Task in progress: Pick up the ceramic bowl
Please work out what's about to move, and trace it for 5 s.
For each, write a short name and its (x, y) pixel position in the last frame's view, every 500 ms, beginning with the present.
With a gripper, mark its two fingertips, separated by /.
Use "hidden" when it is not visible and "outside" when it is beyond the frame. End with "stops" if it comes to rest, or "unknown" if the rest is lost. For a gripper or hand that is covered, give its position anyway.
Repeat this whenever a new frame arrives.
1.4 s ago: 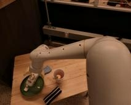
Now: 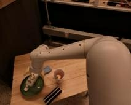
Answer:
green ceramic bowl: (32, 86) (32, 86) (32, 86) (32, 86) (32, 86) (32, 86) (32, 86) (32, 86) (32, 86) (32, 85) (29, 83)
white printed tube: (32, 79) (32, 79) (32, 79) (32, 79) (32, 79) (32, 79) (32, 79) (32, 79) (32, 79) (32, 78) (30, 76)
robot's right gripper: (41, 78)/(24, 76) (41, 78)/(24, 76) (46, 79)/(29, 78) (50, 85)/(34, 85) (45, 87)/(35, 87) (44, 86)/(35, 87) (45, 87)/(36, 87) (45, 87)/(36, 86) (43, 86)/(39, 86) (41, 85)/(40, 85) (40, 83)/(39, 83)

